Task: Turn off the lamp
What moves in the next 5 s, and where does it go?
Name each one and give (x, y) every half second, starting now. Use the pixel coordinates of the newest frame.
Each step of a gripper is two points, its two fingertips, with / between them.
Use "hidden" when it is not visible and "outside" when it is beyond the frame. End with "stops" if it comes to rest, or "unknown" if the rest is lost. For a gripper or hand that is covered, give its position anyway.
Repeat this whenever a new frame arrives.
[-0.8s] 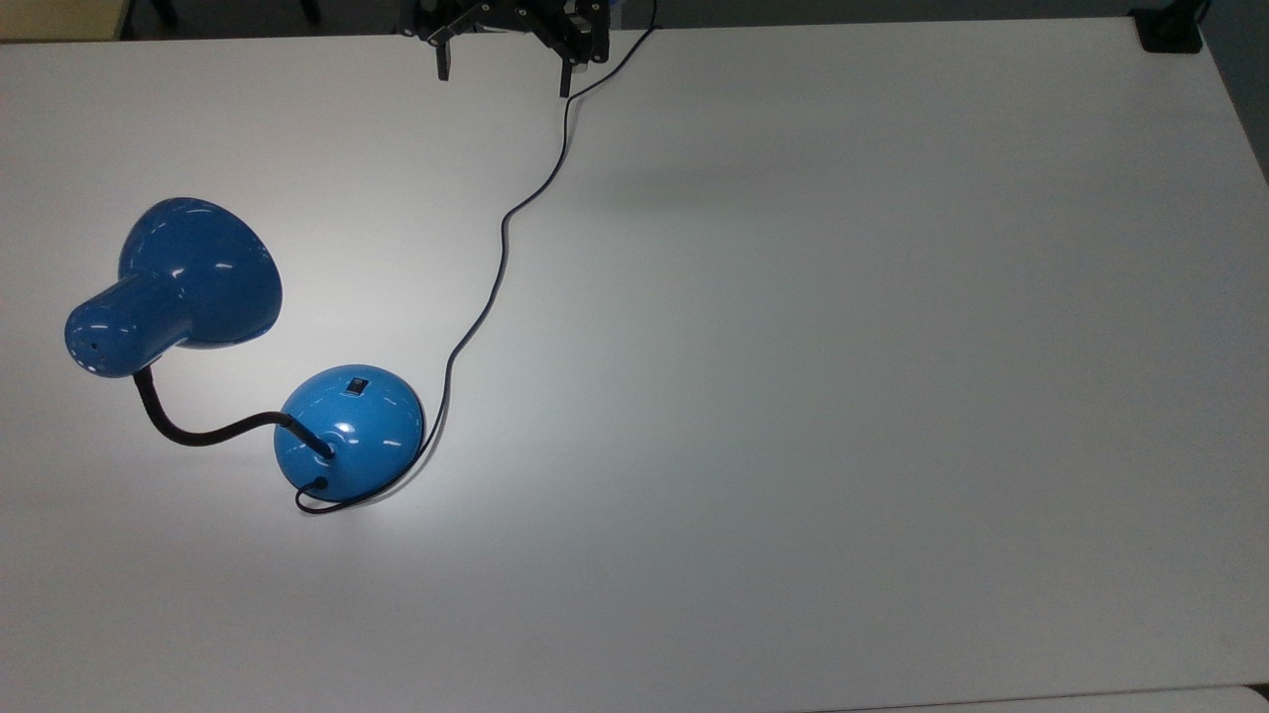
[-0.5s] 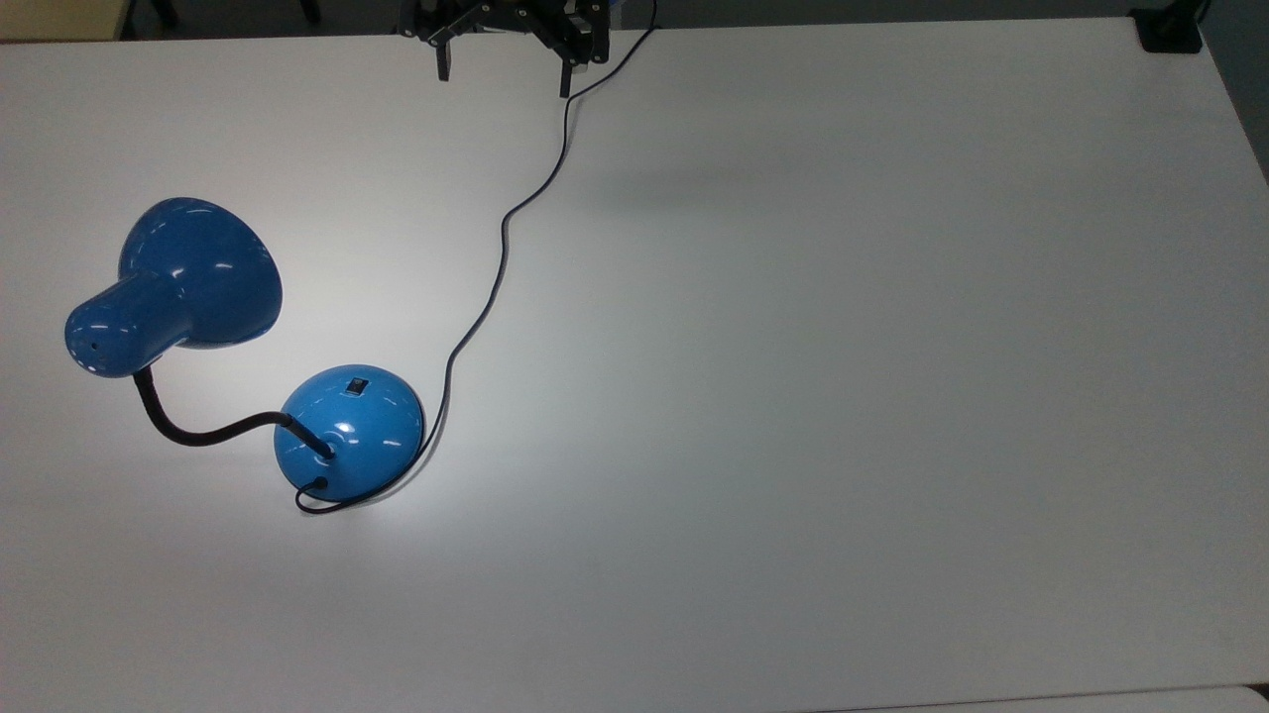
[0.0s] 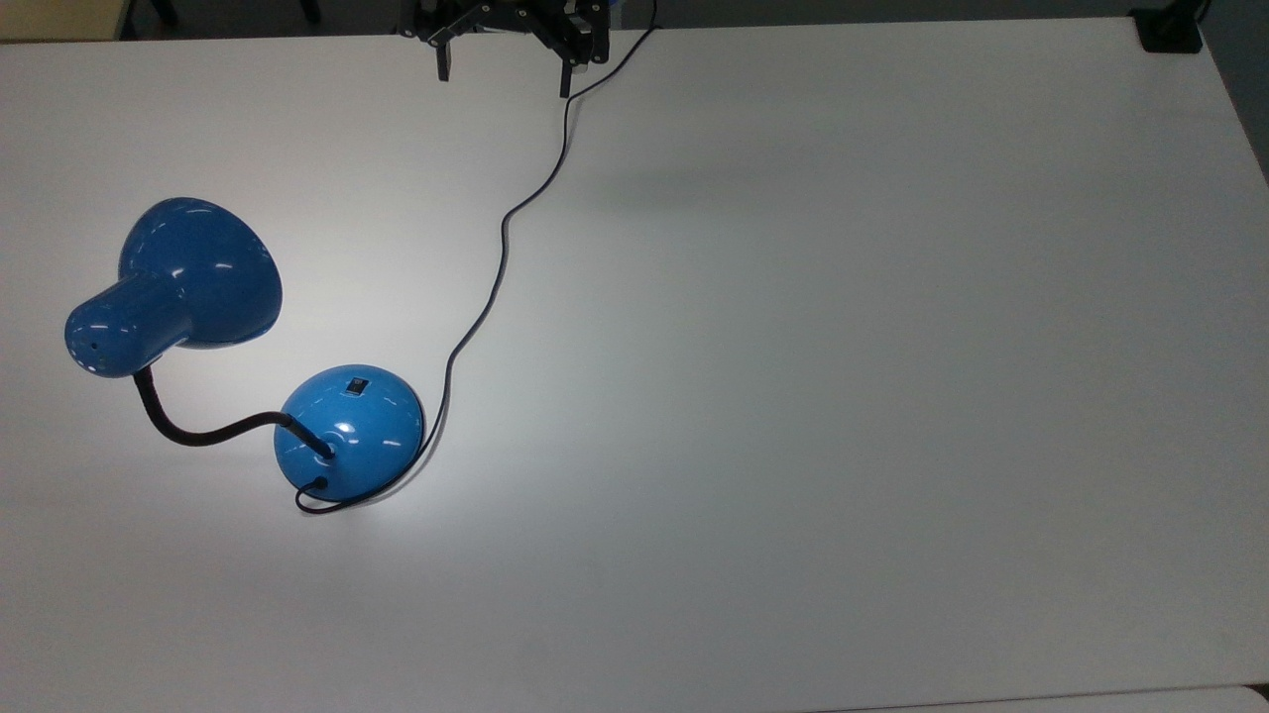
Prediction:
gripper: (450, 73)/(558, 89) (450, 74)/(557, 89) (484, 91)/(523, 95) (503, 95)/(504, 95) (506, 116)/(507, 116) (484, 179)/(485, 179) (410, 246)/(411, 246) (383, 317)/(384, 318) (375, 356)/(375, 356) (357, 369)/(358, 369) (354, 376)/(355, 377)

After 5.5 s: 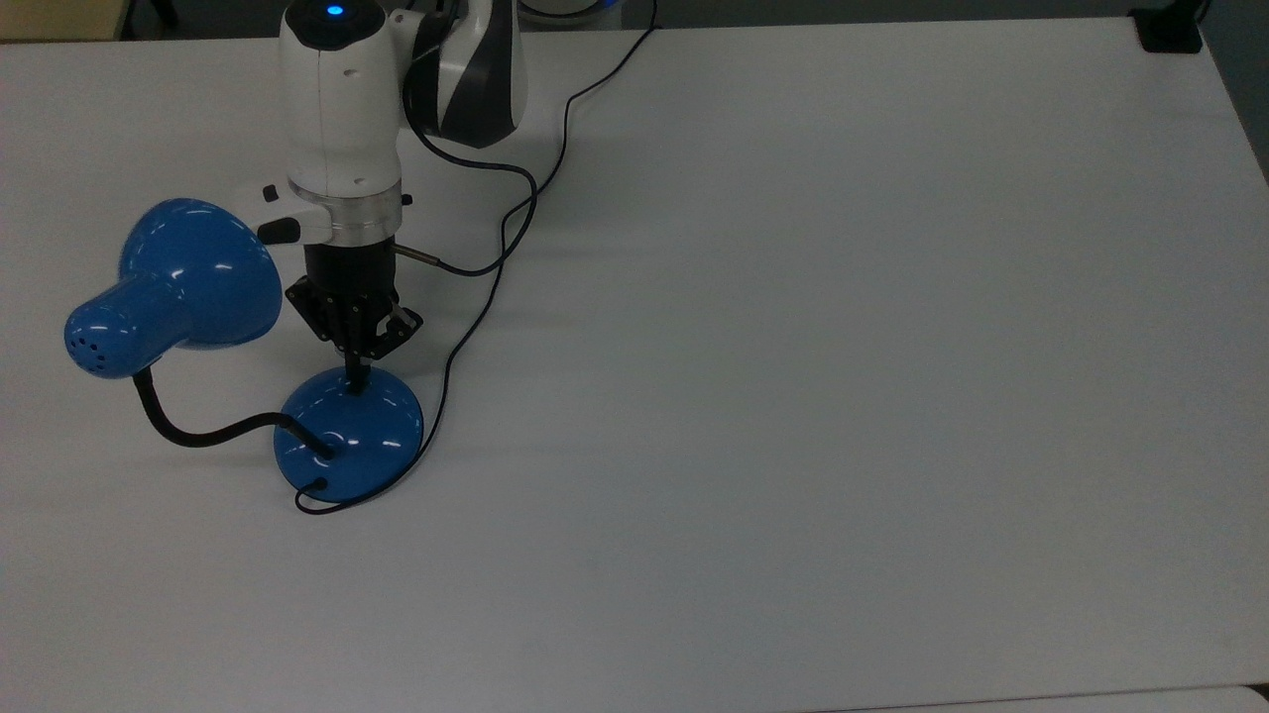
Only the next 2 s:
gripper: (356, 381)/(357, 381) (356, 382)/(357, 383) (408, 319)/(417, 322) (488, 254)/(509, 258) (484, 182)/(542, 190)

